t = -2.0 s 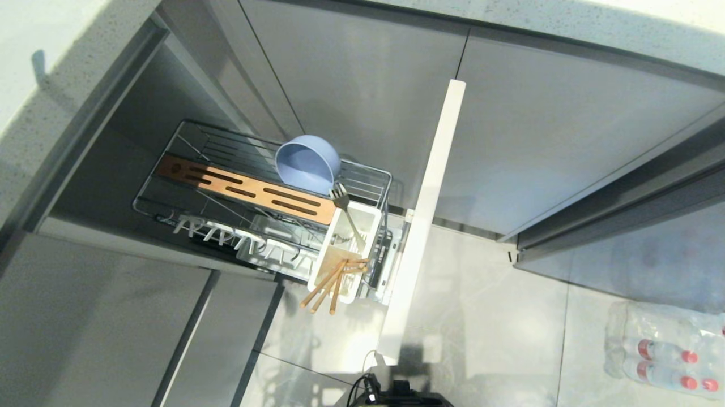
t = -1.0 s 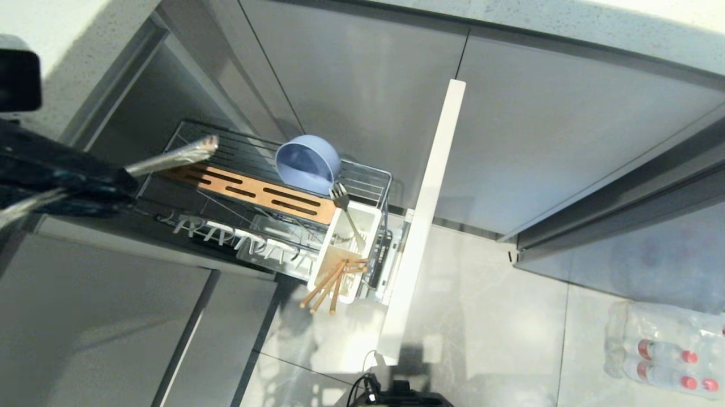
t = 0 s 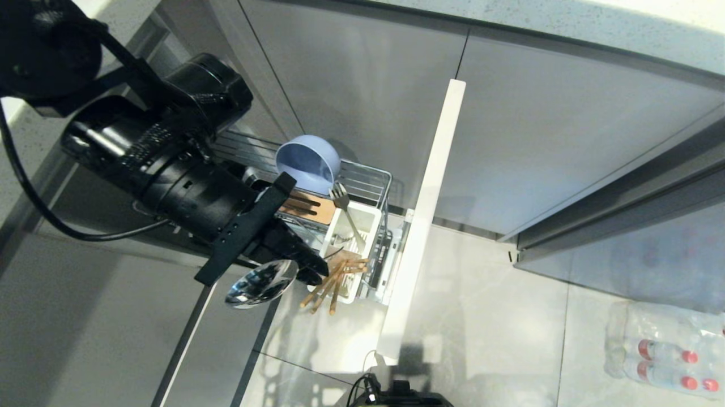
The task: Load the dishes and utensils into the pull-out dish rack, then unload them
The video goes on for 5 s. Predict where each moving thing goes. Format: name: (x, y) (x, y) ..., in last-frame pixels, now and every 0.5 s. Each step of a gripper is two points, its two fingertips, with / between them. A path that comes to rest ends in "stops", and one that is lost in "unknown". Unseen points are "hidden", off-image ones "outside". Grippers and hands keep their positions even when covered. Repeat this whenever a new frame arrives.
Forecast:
metal spoon: (276, 277) (307, 266) (331, 256) (341, 251) (344, 250) (346, 250) (349, 251) stops
robot's left gripper: (322, 277)/(324, 275) (339, 262)/(341, 260) (347, 252)/(348, 250) (360, 244)/(361, 243) (361, 247)/(362, 246) (355, 252)/(366, 240) (344, 257)/(373, 224) (334, 245)/(370, 200) (326, 213)/(350, 179) (310, 161)/(311, 159) (185, 66)/(185, 62)

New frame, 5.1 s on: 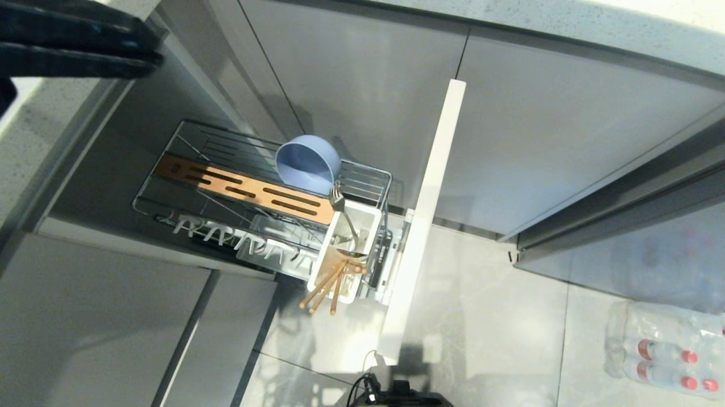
robot's left gripper: (151, 47)/(150, 42) outside outside outside outside outside outside outside outside outside outside

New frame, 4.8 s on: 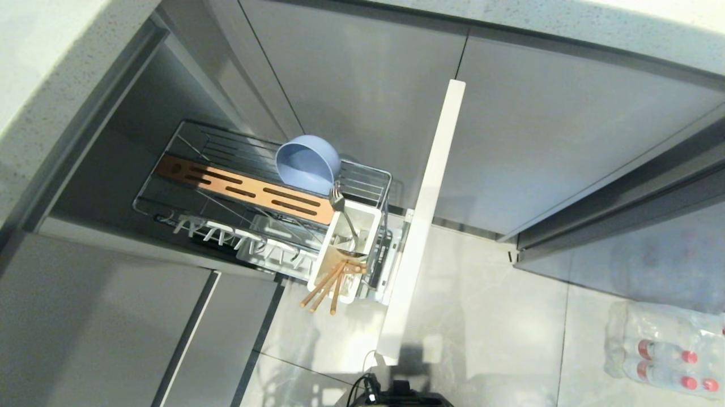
pink plate: hidden hidden hidden hidden hidden hidden (54, 54) (123, 135) (192, 165) (249, 160) (261, 142)
robot's left gripper: outside outside outside outside outside outside outside outside (160, 46)/(160, 43) (232, 83)/(232, 81) (224, 67)/(224, 65)

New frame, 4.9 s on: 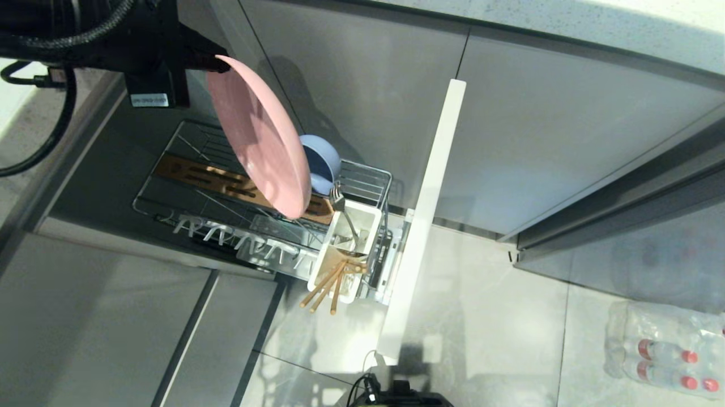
pink plate: (259, 137) (265, 156) (271, 175) (270, 180) (270, 183) (274, 196) (273, 204) (271, 210) (270, 215) stops
robot's left gripper: (225, 56)/(225, 54) (232, 99)/(232, 97) (242, 112)/(242, 110) (250, 118)/(250, 116) (251, 130)/(251, 129) (248, 154)/(248, 152) (245, 168)/(245, 167) (236, 177)/(236, 175) (236, 184)/(237, 182) stops

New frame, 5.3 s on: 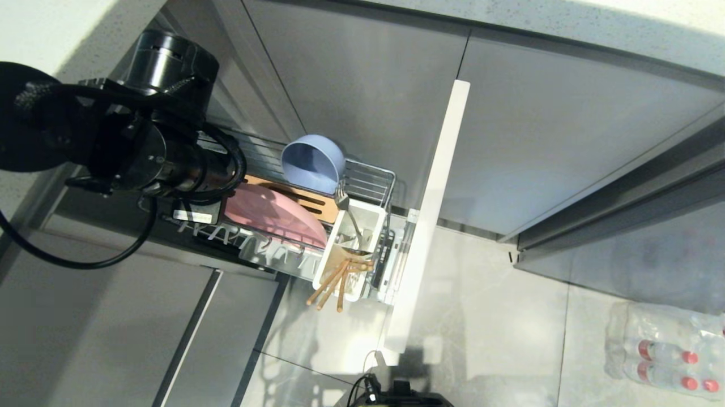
robot's left gripper: (238, 187)/(239, 185) (237, 204)/(246, 173) (232, 216)/(251, 164) (226, 209)/(251, 144) (219, 169)/(236, 124) (205, 119)/(206, 118) (127, 25)/(129, 23) outside stops

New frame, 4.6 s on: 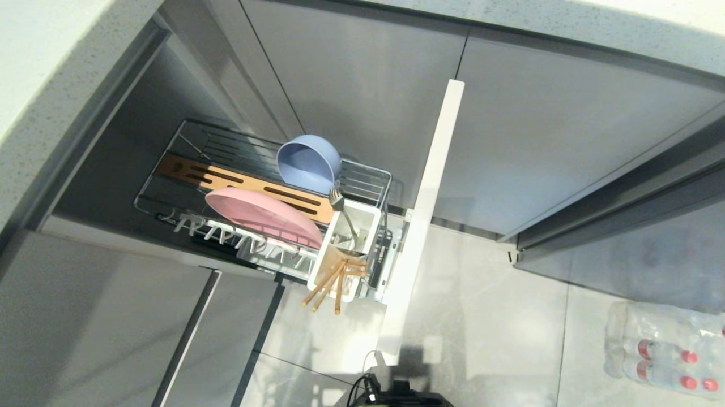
robot's left gripper: outside outside outside outside outside outside outside outside outside (268, 93)/(269, 91) (277, 165)/(297, 141)

